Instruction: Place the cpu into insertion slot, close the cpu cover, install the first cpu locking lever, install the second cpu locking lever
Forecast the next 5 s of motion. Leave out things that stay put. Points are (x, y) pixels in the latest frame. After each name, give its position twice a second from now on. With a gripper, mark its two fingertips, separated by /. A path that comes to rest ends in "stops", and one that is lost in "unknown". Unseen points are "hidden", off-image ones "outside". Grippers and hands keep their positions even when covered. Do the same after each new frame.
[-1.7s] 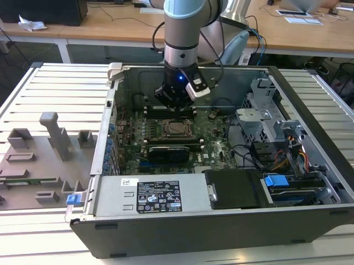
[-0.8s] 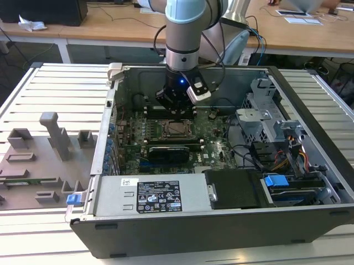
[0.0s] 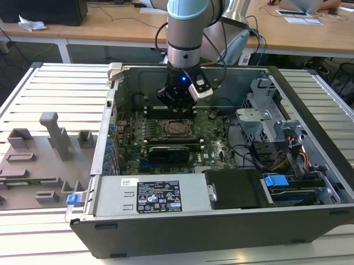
gripper: (179, 118)/(179, 118) (179, 117)/(179, 117) (179, 118)/(179, 118) (179, 118)/(179, 118) (180, 116)/(179, 116) (180, 113)/(180, 113) (180, 111)/(180, 111) (181, 107)/(180, 107) (181, 105)/(181, 105) stops

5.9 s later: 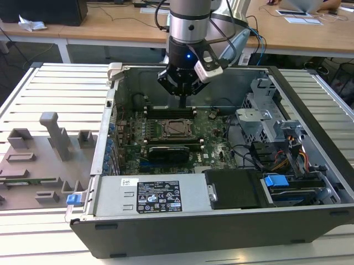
gripper: (182, 106)/(182, 106) (183, 103)/(182, 103) (183, 99)/(183, 99) (183, 97)/(183, 97) (183, 95)/(183, 95) (183, 95)/(183, 95) (183, 95)/(183, 95) (183, 95)/(183, 95) (184, 96)/(183, 96) (184, 98)/(184, 98) (185, 102)/(184, 102)

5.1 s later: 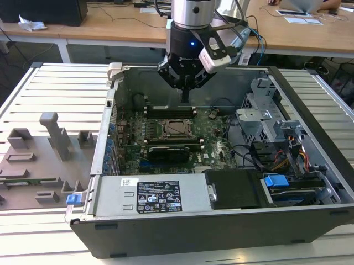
gripper: (185, 103)/(184, 103) (185, 105)/(185, 105) (185, 106)/(185, 106) (185, 108)/(185, 108) (185, 109)/(185, 109) (185, 112)/(185, 112) (186, 113)/(185, 113) (186, 115)/(185, 115) (186, 119)/(185, 119) (185, 122)/(185, 122) (185, 124)/(185, 124)

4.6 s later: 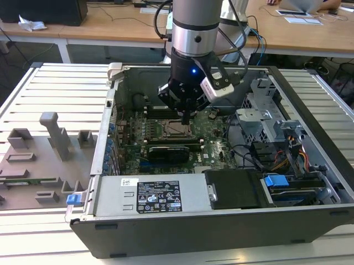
gripper: (185, 123)/(185, 123) (185, 124)/(185, 124) (185, 121)/(184, 121) (184, 117)/(184, 117) (184, 116)/(184, 116) (184, 118)/(183, 118) (183, 120)/(183, 120) (183, 124)/(183, 124) (182, 127)/(181, 127) (178, 129)/(178, 129) (174, 132)/(174, 132)

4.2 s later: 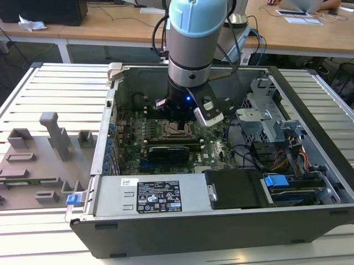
gripper: (180, 128)/(180, 128) (176, 130)/(176, 130) (172, 134)/(172, 134) (168, 137)/(167, 137) (164, 139)/(164, 139) (163, 139)/(163, 139) (161, 136)/(161, 136) (161, 137)/(161, 137) (160, 137)/(160, 137) (160, 131)/(160, 131) (164, 129)/(164, 129)

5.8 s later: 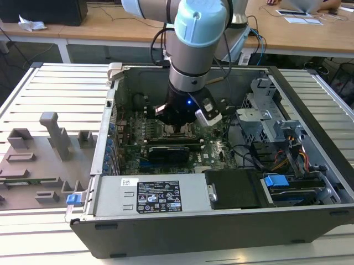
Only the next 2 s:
gripper: (177, 130)/(177, 130) (178, 133)/(177, 133) (178, 131)/(178, 131) (178, 125)/(178, 125) (179, 118)/(179, 118)

